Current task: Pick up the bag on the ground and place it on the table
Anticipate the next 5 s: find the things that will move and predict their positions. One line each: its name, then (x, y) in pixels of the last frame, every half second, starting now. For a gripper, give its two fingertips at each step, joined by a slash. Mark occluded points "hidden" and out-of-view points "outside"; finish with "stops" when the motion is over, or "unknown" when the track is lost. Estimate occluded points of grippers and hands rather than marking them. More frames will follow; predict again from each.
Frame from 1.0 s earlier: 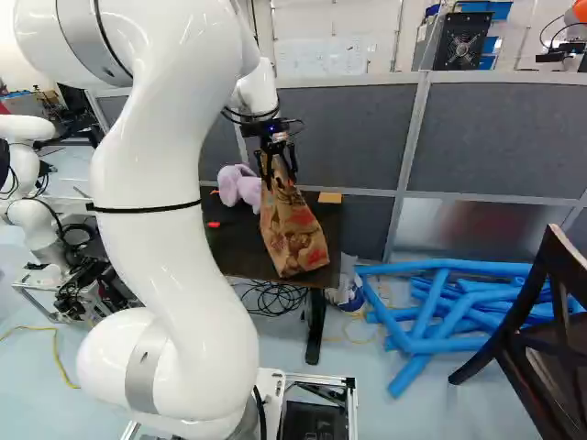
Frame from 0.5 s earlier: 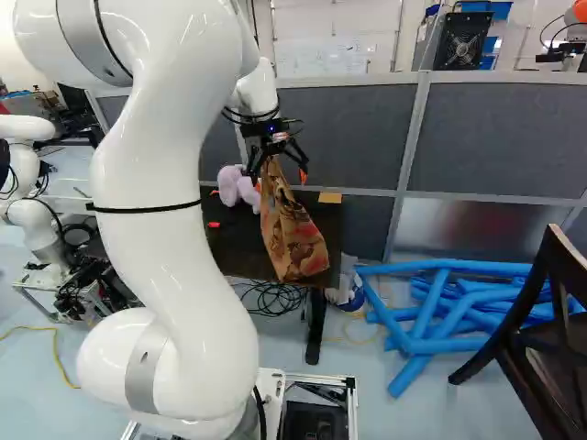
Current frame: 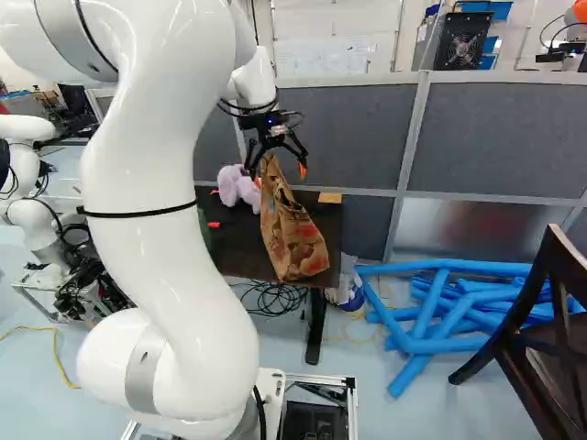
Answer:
brown paper bag: (291, 227) (291, 227) (291, 227) (291, 227) (291, 226) (293, 218) (295, 207) (297, 198) (300, 190) (301, 184) (301, 184)
robot gripper: (260, 189)/(304, 180) (256, 178)/(302, 169) (253, 169)/(301, 160) (252, 165)/(300, 154) stops

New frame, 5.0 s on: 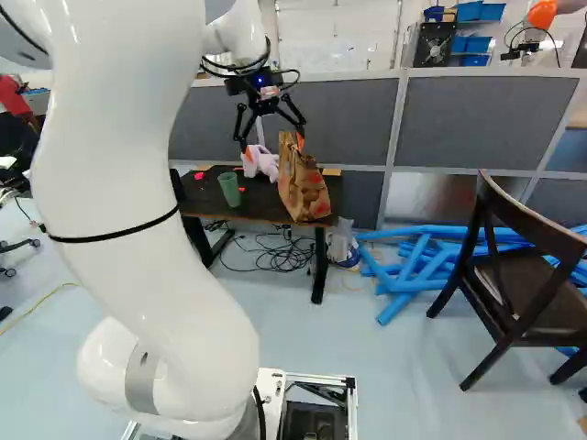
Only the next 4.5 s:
robot gripper: (251, 163)/(300, 152) (252, 165)/(300, 154) (253, 172)/(300, 160) (254, 179)/(301, 167) (255, 186)/(301, 174) (256, 193)/(300, 183) (254, 200)/(301, 193) (253, 206)/(302, 202) (251, 214)/(303, 211) (251, 221)/(303, 219)

